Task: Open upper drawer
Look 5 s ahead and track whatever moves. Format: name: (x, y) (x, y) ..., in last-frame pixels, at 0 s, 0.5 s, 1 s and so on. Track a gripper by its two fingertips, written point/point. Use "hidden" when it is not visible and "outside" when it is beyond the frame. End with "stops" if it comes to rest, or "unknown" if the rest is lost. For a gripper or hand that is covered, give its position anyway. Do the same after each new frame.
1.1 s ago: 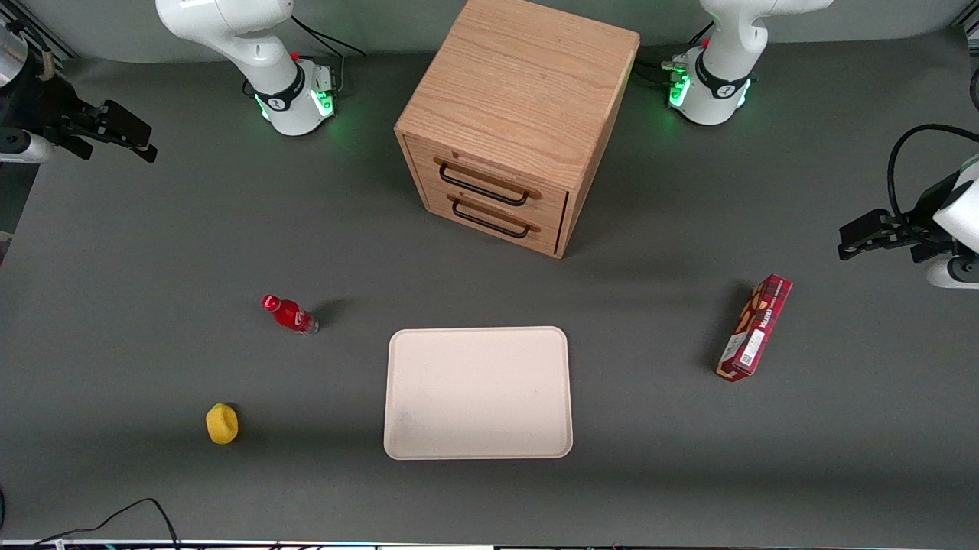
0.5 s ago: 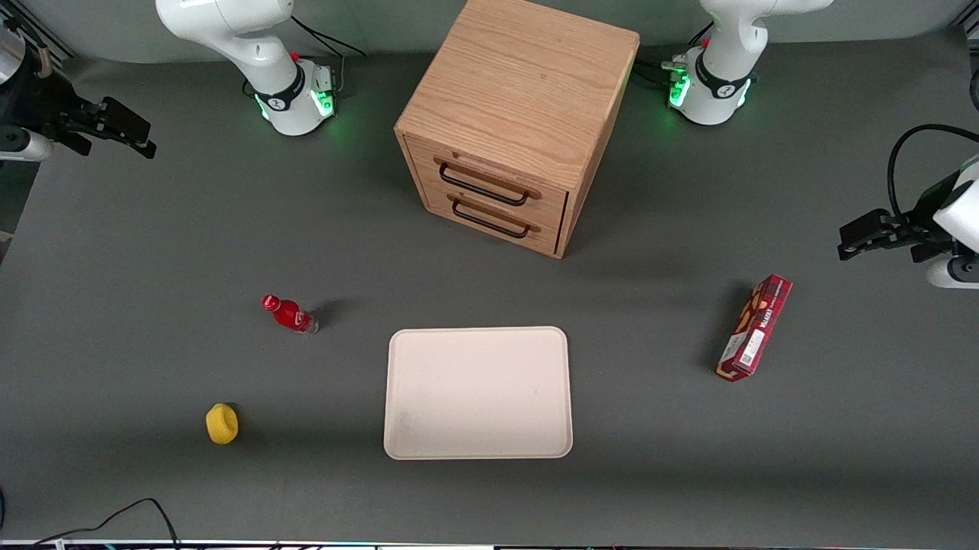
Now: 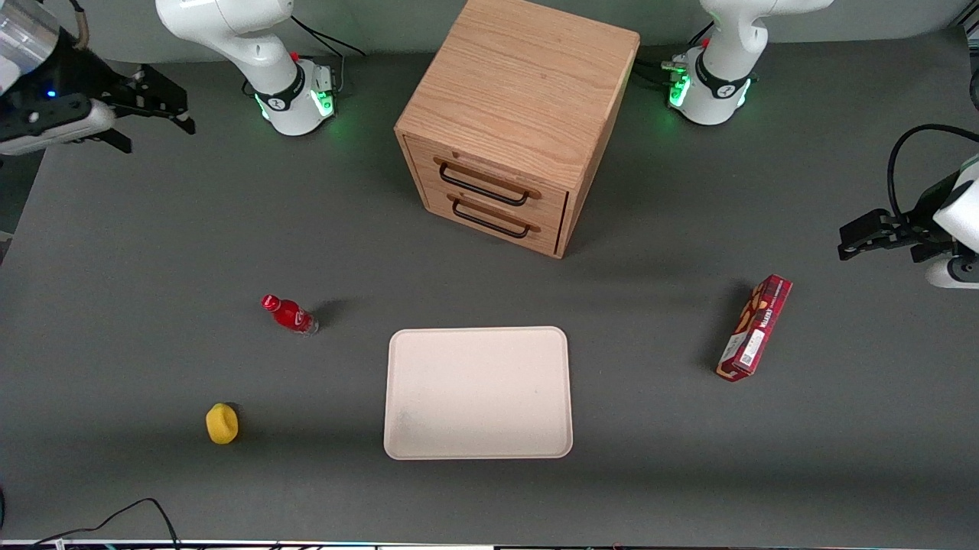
wooden upper drawer with black handle: (514, 116) (514, 116) (514, 116) (514, 116) (514, 116) (512, 121) (502, 144) (489, 173) (478, 198) (464, 226) (458, 240)
gripper: (135, 148)/(193, 130) (286, 173)/(320, 127) (407, 210)/(431, 165) (447, 228)/(469, 186) (466, 224)/(489, 184) (466, 230)/(489, 190) (454, 265)/(479, 226) (436, 290)/(464, 252) (423, 317)/(452, 281) (394, 343)/(424, 306) (382, 353)/(414, 316)

